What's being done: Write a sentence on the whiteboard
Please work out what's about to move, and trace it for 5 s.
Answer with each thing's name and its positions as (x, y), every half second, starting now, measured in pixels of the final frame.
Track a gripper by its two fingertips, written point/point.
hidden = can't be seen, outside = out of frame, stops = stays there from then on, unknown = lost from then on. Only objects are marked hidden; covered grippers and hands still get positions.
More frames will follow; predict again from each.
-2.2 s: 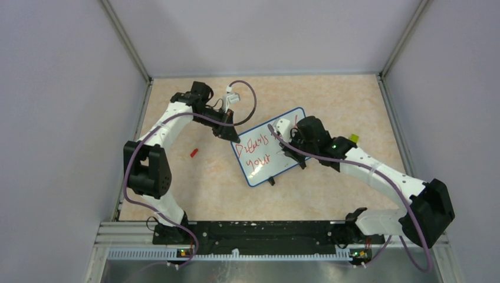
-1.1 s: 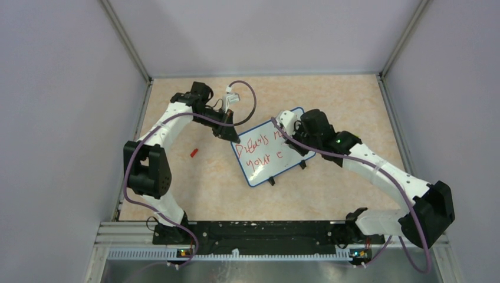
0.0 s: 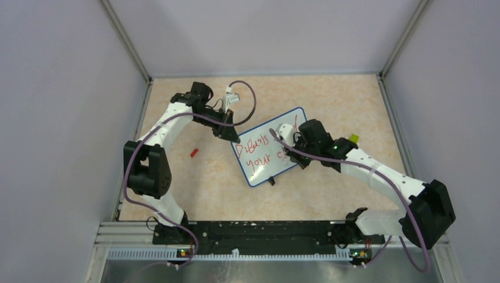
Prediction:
white marker pen: (294, 157) (294, 152) (297, 146) (298, 144) (298, 146) (297, 152) (297, 147) (299, 146) (302, 147) (307, 147) (307, 145)
robot's right gripper: (292, 158)/(292, 158) (291, 151)/(292, 150) (295, 148)/(295, 148) (296, 142)/(296, 141) (296, 148)/(297, 147) (294, 157)/(295, 156) (294, 148)/(294, 147) (297, 145)/(297, 145) (297, 150)/(297, 149) (299, 148)/(300, 147) (303, 144)/(303, 144)

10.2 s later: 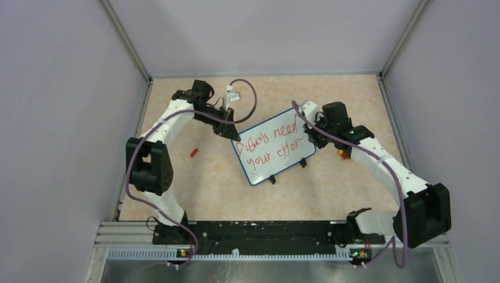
white marker pen: (314, 138) (316, 136) (316, 136) (316, 142) (317, 141) (318, 140) (315, 138) (304, 129) (296, 123) stops
robot's left gripper: (240, 139)/(240, 139) (240, 139)/(240, 139) (240, 139)/(240, 139) (240, 139)/(240, 139) (240, 139)/(240, 139) (240, 140)/(240, 140) (237, 137)/(241, 141) (189, 116)/(199, 121) (176, 148)/(186, 152) (186, 152)/(195, 156) (193, 152)/(194, 153)
robot's right gripper: (311, 138)/(311, 137) (310, 135)/(310, 135) (309, 134)/(310, 133) (311, 144)/(312, 144) (314, 139)/(314, 139) (315, 141)/(315, 140) (312, 136)/(313, 135) (303, 122)/(303, 121) (293, 122)/(294, 122) stops

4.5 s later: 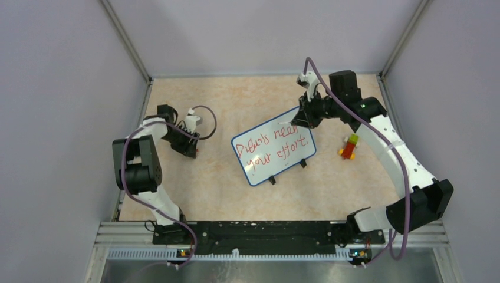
red marker cap: (194, 152) (194, 152) (198, 111) (238, 132) (247, 141) (250, 143) (252, 145) (254, 148) (255, 149) (260, 145) hidden
white marker pen: (295, 122) (296, 120) (294, 118) (285, 130) (281, 135) (281, 138) (278, 140) (276, 142) (275, 144) (278, 141) (280, 141)
robot's left gripper: (187, 152)/(195, 157) (193, 152)/(194, 153) (198, 115)/(198, 115) (239, 133)/(239, 133) (245, 142)/(245, 142) (247, 144)/(247, 144) (250, 146)/(250, 146) (252, 149)/(252, 149) (252, 151)/(252, 151) (259, 148)/(259, 148) (262, 147)/(262, 147)
robot's right gripper: (292, 121)/(293, 121) (293, 120)/(293, 120) (292, 118)/(292, 118) (284, 128)/(284, 127) (279, 135)/(280, 134) (280, 138)/(280, 138) (277, 141)/(277, 141) (276, 142)/(276, 142) stops

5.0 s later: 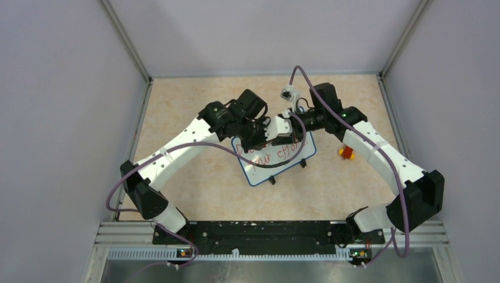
red marker cap: hidden hidden hidden (263, 136) (262, 137) (261, 140) (262, 142) hidden (230, 115) (196, 140) (195, 162)
white marker pen: (280, 141) hidden hidden (281, 132) (281, 133) (279, 137) (279, 138) (275, 143) (246, 105) (205, 131) (204, 152)
robot's left gripper: (262, 148)/(262, 148) (260, 145)/(260, 145) (259, 148)/(259, 148) (270, 116)/(274, 137) (248, 123)/(252, 138) (258, 141)/(258, 147) (263, 147)/(263, 147) (263, 154)/(263, 154) (235, 118)/(235, 118) (194, 144)/(194, 144) (192, 166)/(195, 167)
robot's right gripper: (272, 143)/(272, 143) (270, 141)/(270, 141) (269, 144)/(269, 144) (274, 136)/(274, 136) (276, 134)/(276, 134) (274, 138)/(274, 137) (272, 139)/(272, 139) (272, 145)/(272, 145) (291, 109)/(296, 105) (308, 111)/(315, 108) (309, 120)/(317, 117)

